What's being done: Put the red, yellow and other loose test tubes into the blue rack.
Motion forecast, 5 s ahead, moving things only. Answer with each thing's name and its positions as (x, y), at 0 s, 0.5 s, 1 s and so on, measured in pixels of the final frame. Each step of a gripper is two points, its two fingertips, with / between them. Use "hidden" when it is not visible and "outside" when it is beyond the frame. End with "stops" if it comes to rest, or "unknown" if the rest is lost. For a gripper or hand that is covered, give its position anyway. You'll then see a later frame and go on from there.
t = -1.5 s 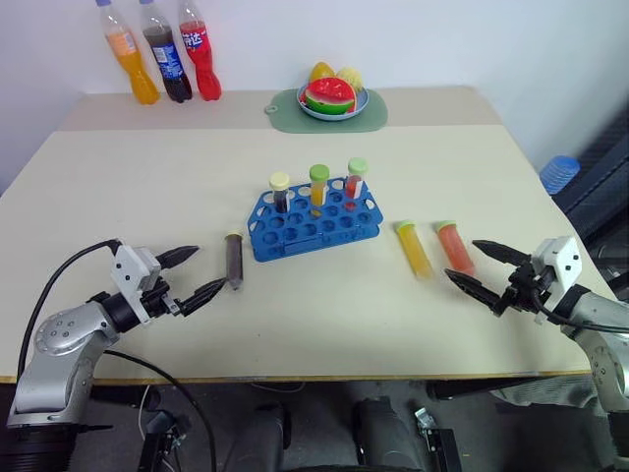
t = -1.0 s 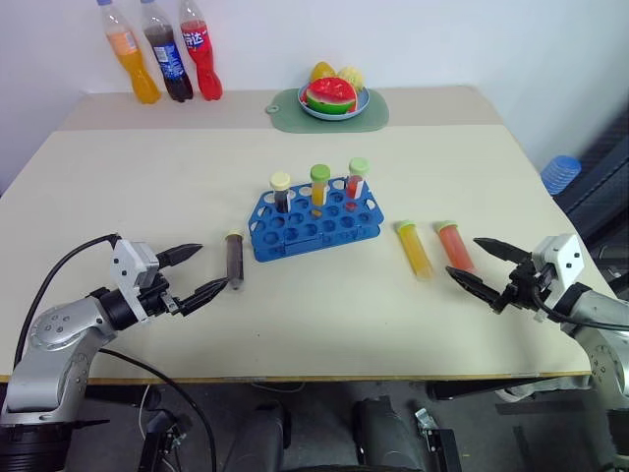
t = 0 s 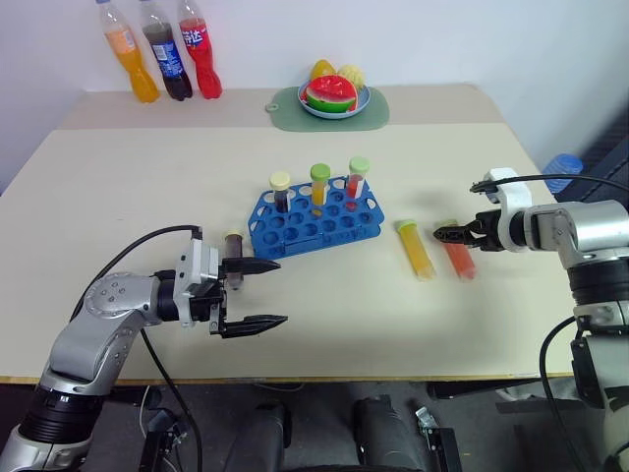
red test tube with green cap: (457, 250) (427, 228) (397, 206) (372, 192) (354, 188) (364, 205) stops
yellow test tube with green cap: (414, 250) (414, 250) (414, 250) hidden hidden (409, 248) (408, 247) (413, 247) (398, 238) (353, 215) (313, 194)
left gripper: (281, 265)/(288, 318) (279, 257)/(289, 306) (277, 248)/(291, 294) (268, 242)/(288, 283) (262, 243)/(284, 281) (269, 239)/(291, 278) (275, 243)/(296, 283) (276, 250)/(296, 291) (268, 253)/(291, 292) (254, 253)/(278, 289) (240, 254)/(267, 286)
right gripper: (432, 234)/(444, 232) (405, 216)/(422, 207) (378, 199)/(399, 183) (356, 181)/(379, 171) (341, 175)/(362, 169) (359, 195)/(394, 168) (391, 237)/(420, 218) (394, 242)/(415, 233) (380, 234)/(395, 222) (336, 209)/(354, 198) (297, 188)/(315, 177)

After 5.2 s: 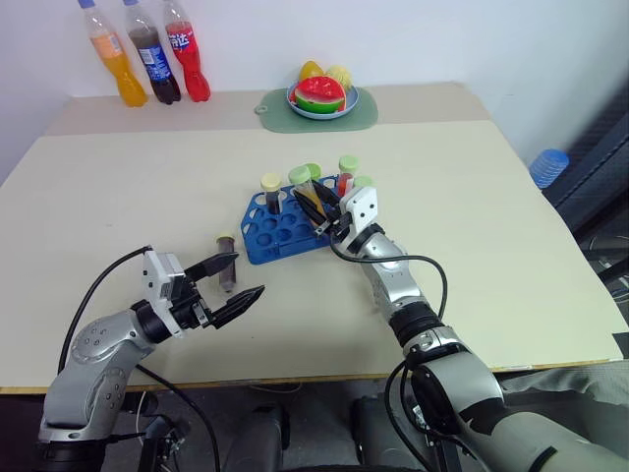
red test tube with green cap: (361, 203) (360, 203) (359, 204) (362, 204) (361, 204) (366, 204) (371, 201) (375, 200) (376, 200) (383, 202) (384, 203)
yellow test tube with green cap: (310, 198) (311, 198) (312, 198) (316, 198) (313, 199) (328, 209) (335, 213) (339, 213) (340, 213) (347, 214) (349, 215)
dark test tube with cream cap: (227, 263) (227, 263) (227, 263) (229, 263) (229, 263) (229, 263) (231, 261) (233, 260) (231, 253) (239, 215) (275, 202)
blue test tube rack: (308, 222) (307, 222) (306, 222) (309, 222) (309, 221) (313, 222) (317, 222) (321, 222) (321, 222) (329, 222) (331, 223)
left gripper: (239, 254)/(265, 286) (220, 238)/(249, 259) (201, 222)/(233, 233) (204, 224)/(236, 234) (201, 230)/(235, 239) (197, 224)/(231, 232) (221, 229)/(238, 233) (239, 240)/(246, 243) (232, 247)/(243, 250) (239, 216)/(253, 219) (273, 200)/(288, 207)
right gripper: (293, 191)/(312, 181) (308, 210)/(330, 191) (323, 229)/(348, 201) (303, 221)/(325, 196) (305, 208)/(323, 196) (314, 218)/(337, 205) (344, 248)/(364, 217) (364, 269)/(381, 225) (367, 272)/(383, 227) (375, 275)/(396, 234) (387, 290)/(415, 255)

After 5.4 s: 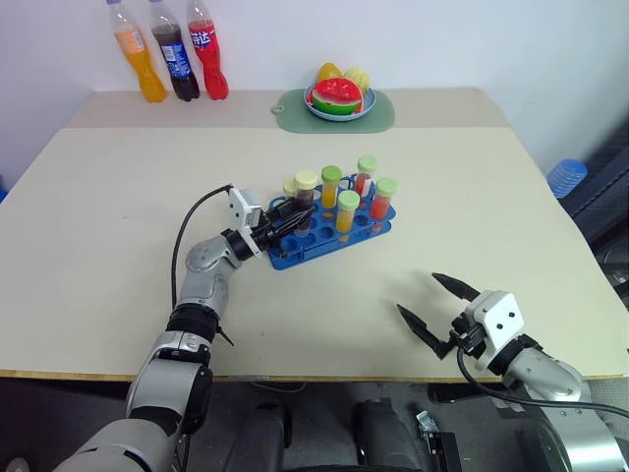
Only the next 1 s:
dark test tube with cream cap: (304, 203) (314, 209) (310, 217)
left gripper: (301, 198)/(316, 207) (311, 206)/(324, 217) (306, 215)/(317, 227)

